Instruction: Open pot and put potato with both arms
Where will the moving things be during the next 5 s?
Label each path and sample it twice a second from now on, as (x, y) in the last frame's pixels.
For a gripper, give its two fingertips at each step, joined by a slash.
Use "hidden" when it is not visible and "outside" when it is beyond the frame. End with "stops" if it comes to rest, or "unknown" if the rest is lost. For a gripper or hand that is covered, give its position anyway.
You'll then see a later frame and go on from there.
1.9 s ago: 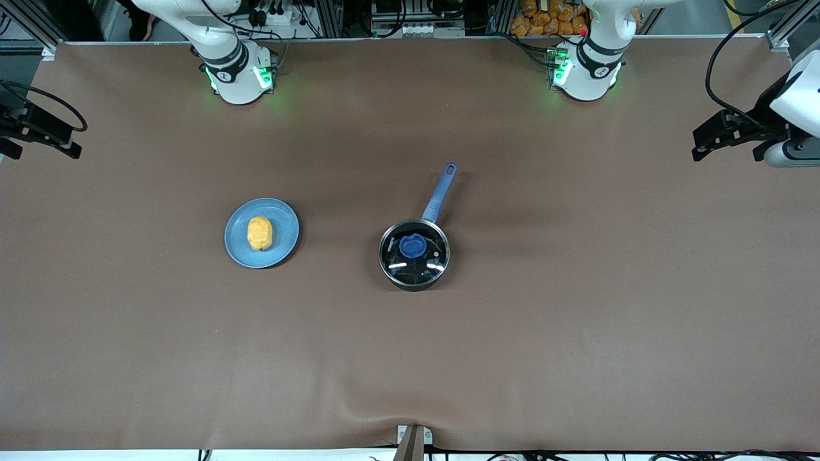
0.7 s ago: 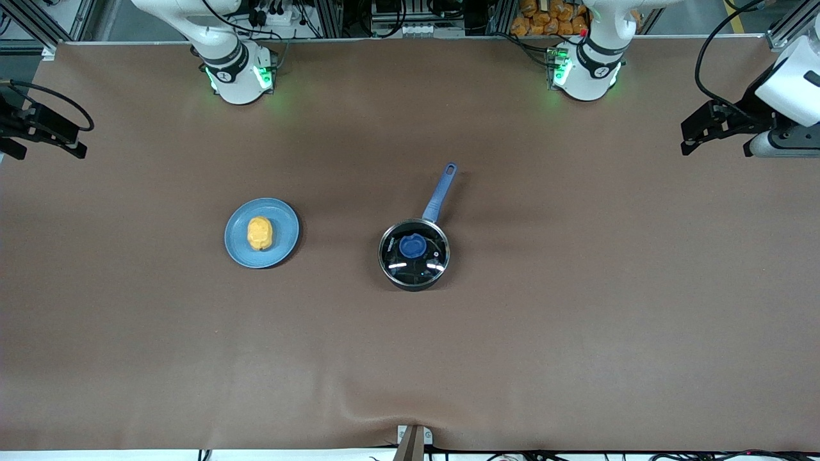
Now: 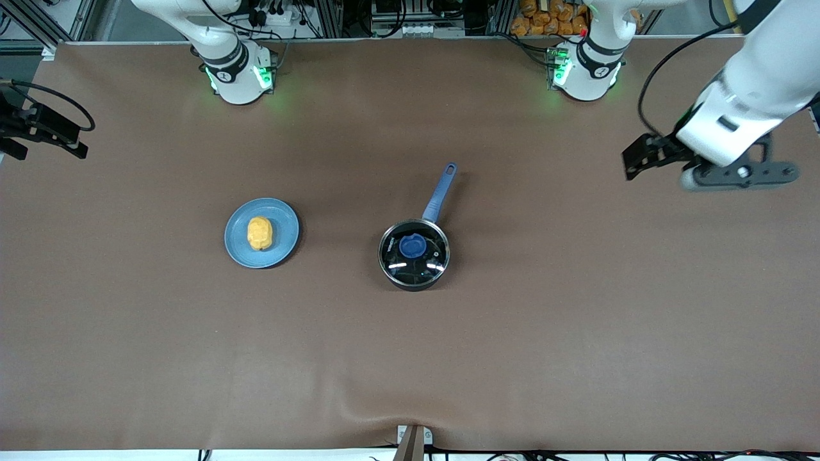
robot's left gripper: (628, 177)/(680, 175) (528, 219)/(572, 208) (445, 246)/(481, 227) (432, 253)/(465, 231) (421, 260)/(454, 238) (413, 269)/(445, 249) (405, 279)/(436, 260) (405, 266)/(436, 248) (398, 256)/(430, 239) stops
robot's right gripper: (28, 155)/(84, 153) (31, 156)/(88, 154) (32, 156)/(88, 155) (34, 156)/(89, 154) (39, 157)/(94, 155) (52, 162)/(105, 161) (60, 164)/(112, 164) (63, 166)/(115, 165) (84, 172)/(132, 172) (98, 183)/(145, 183) (111, 190)/(156, 190)

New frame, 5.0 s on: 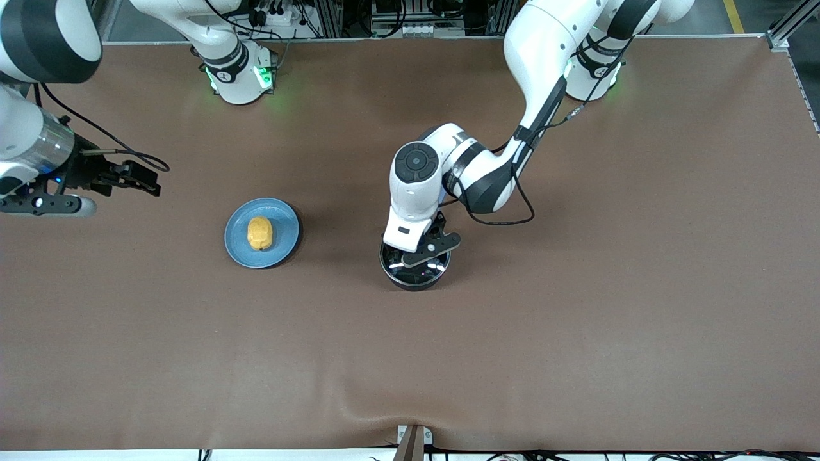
glass lid with blue knob: (415, 251) (419, 250) (439, 253) (525, 261) (583, 274) (607, 275) (602, 270) stops
yellow potato: (260, 233) (260, 233) (260, 233) (260, 233) (260, 233) (260, 233) (255, 229) (263, 216) (288, 205) hidden hidden
robot's left gripper: (399, 251)/(427, 239) (402, 248)/(426, 239) (420, 245)/(447, 235) (512, 256)/(540, 246) (579, 274)/(605, 264) (603, 275)/(626, 268) (596, 266)/(620, 259) (603, 274)/(636, 264) (644, 259)/(685, 247) (666, 243)/(713, 230) (678, 235)/(728, 225)
robot's right gripper: (111, 191)/(156, 191) (161, 213)/(202, 211) (203, 224)/(241, 221) (222, 229)/(257, 225) (234, 234)/(267, 231) (240, 238)/(272, 235) (248, 239)/(269, 236) (232, 221)/(258, 218) (316, 207)/(342, 207) (387, 229)/(411, 231) (406, 247)/(429, 248)

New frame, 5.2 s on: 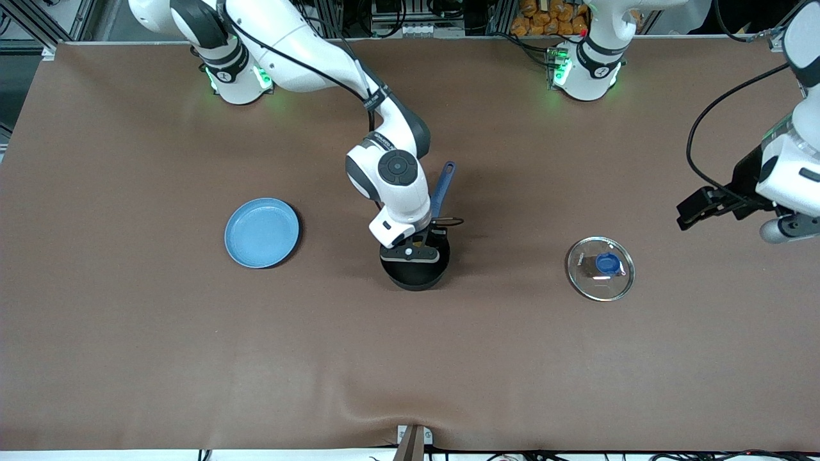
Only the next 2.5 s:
robot's left gripper: (683, 226)/(733, 216) (692, 210)/(744, 200) (697, 186)/(749, 176) (677, 162)/(728, 154) (685, 153)/(737, 148) (685, 151)/(738, 147)
robot's right gripper: (409, 250)/(432, 251) (407, 252)/(436, 253) (397, 245)/(434, 247) (316, 185)/(364, 187) (158, 148)/(212, 146) (56, 142)/(111, 141)

